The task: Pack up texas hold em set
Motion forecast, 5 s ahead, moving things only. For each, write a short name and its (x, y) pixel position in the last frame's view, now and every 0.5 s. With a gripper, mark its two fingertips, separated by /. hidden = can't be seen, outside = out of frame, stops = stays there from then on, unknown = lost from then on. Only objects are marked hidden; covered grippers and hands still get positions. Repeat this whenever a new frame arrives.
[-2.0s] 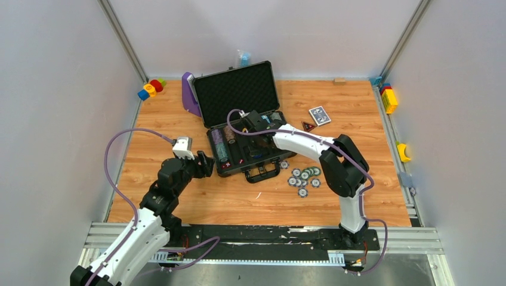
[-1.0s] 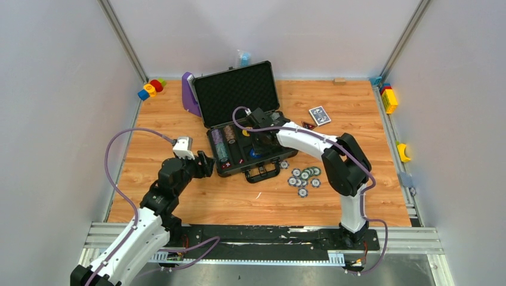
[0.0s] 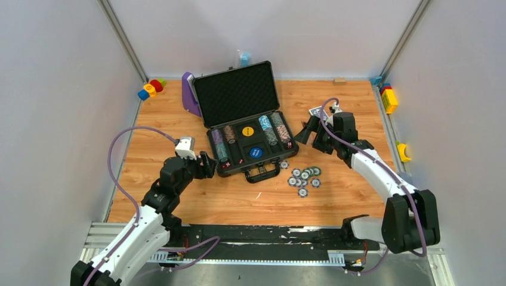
robot's left gripper: (201, 159)/(217, 160) (199, 158)/(218, 157) (200, 158)/(215, 153) (180, 161)/(199, 151) (179, 177)/(198, 166) (185, 178)/(205, 169) (182, 176)/(195, 167) (173, 179)/(187, 167) (178, 178)/(196, 166) (181, 173)/(201, 164) (180, 169)/(200, 160)
robot's right gripper: (295, 138)/(311, 145) (284, 137)/(298, 144) (277, 140)/(292, 144) (273, 143)/(289, 147) (280, 137)/(296, 140) stops

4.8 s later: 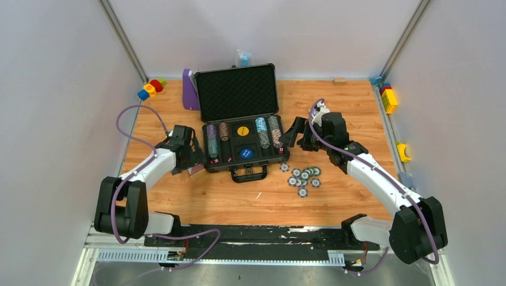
red card deck: (195, 164) (195, 164) (194, 164) (191, 164) (191, 163) (190, 162) (186, 159) (207, 143) (237, 123) (250, 122) (248, 128)
robot's left gripper: (181, 171)/(200, 162) (181, 171)/(201, 162) (184, 169)/(201, 160) (176, 172)/(191, 162) (181, 171)/(199, 159) (183, 170)/(197, 161) (176, 166)/(190, 158) (204, 133)/(219, 132) (232, 116)/(243, 128) (243, 114)/(249, 130) (251, 116)/(254, 132)
robot's right gripper: (279, 139)/(295, 142) (279, 139)/(295, 142) (279, 139)/(295, 142) (279, 139)/(295, 141) (279, 139)/(295, 141) (280, 140)/(296, 142) (280, 140)/(296, 142) (286, 141)/(302, 142) (293, 145)/(309, 145) (294, 145)/(311, 146) (297, 143)/(314, 144)

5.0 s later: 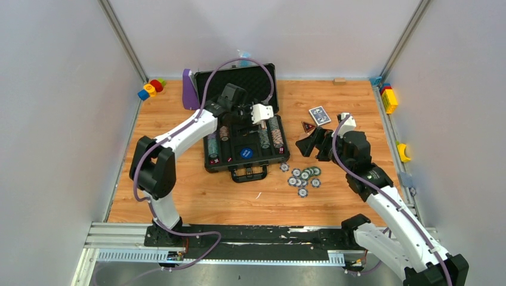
robot's left gripper: (251, 116)/(254, 132) (245, 122)/(246, 137) (241, 120)/(242, 135) (238, 120)/(239, 135) (237, 119)/(238, 135) (230, 97)/(240, 117) (224, 106)/(239, 114) (224, 127)/(236, 126) (230, 127)/(236, 126) (233, 129)/(238, 128) (227, 127)/(242, 126)

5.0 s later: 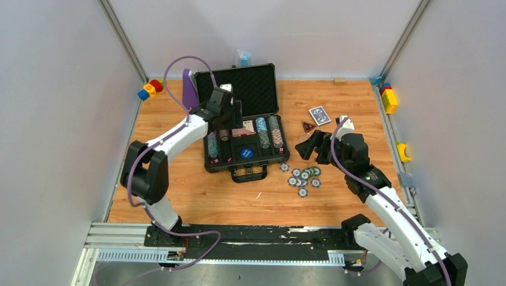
robot's left gripper: (226, 125)/(242, 124) (209, 145)/(230, 145) (203, 149)/(224, 153) (199, 155)/(220, 160) stops
robot's right gripper: (296, 146)/(313, 148) (301, 140)/(320, 144) (309, 138)/(329, 144) (314, 133)/(333, 141) (314, 128)/(334, 137) (315, 126)/(334, 135) (312, 125)/(332, 132) (310, 117)/(329, 121) (312, 116)/(331, 117) (314, 119)/(331, 118) (317, 116)/(331, 116)

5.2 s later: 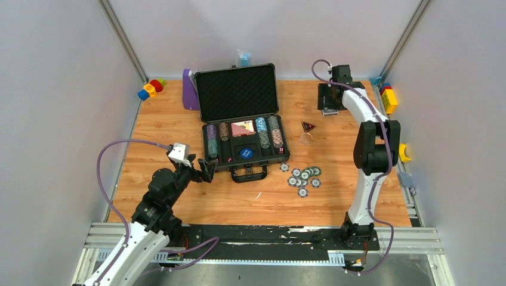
blue card deck: (329, 107) (318, 103) (295, 105) (272, 114) (251, 136) (243, 146) stops
robot's left gripper: (196, 155)/(217, 160) (195, 154)/(216, 160) (195, 155)/(216, 160) (195, 155)/(216, 160) (195, 155)/(216, 160) (195, 154)/(216, 160) (195, 155)/(216, 160) (195, 154)/(216, 160) (198, 156)/(218, 161) (211, 155)/(230, 157) (216, 156)/(235, 157)
robot's right gripper: (322, 108)/(336, 108) (311, 104)/(327, 103) (292, 110)/(307, 106) (272, 122)/(285, 114) (256, 147)/(264, 134) (246, 155)/(252, 142) (243, 158)/(249, 138) (243, 152)/(253, 133) (258, 160)/(273, 151) (259, 160)/(273, 155) (260, 159)/(272, 156)

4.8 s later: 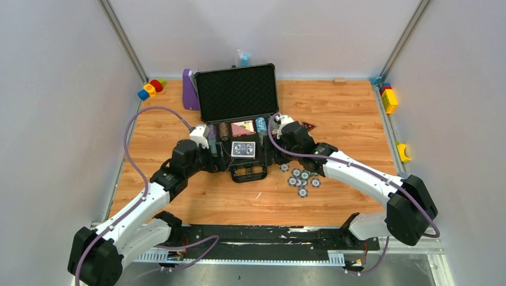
robot's left gripper: (214, 156)/(233, 158) (222, 152)/(238, 152) (228, 152)/(238, 152) (236, 150)/(238, 150) (236, 153)/(238, 153) (241, 154)/(243, 154) (237, 138)/(241, 138) (237, 143)/(241, 143) (234, 147)/(238, 147) (239, 153)/(243, 154) (232, 154)/(237, 155)
robot's right gripper: (260, 159)/(273, 155) (255, 158)/(264, 158) (251, 151)/(258, 151) (255, 145)/(257, 145) (254, 144)/(255, 144) (254, 146)/(256, 146) (253, 141)/(256, 141) (250, 141)/(251, 141) (257, 143)/(258, 143) (283, 148)/(285, 147) (290, 146)/(292, 145)

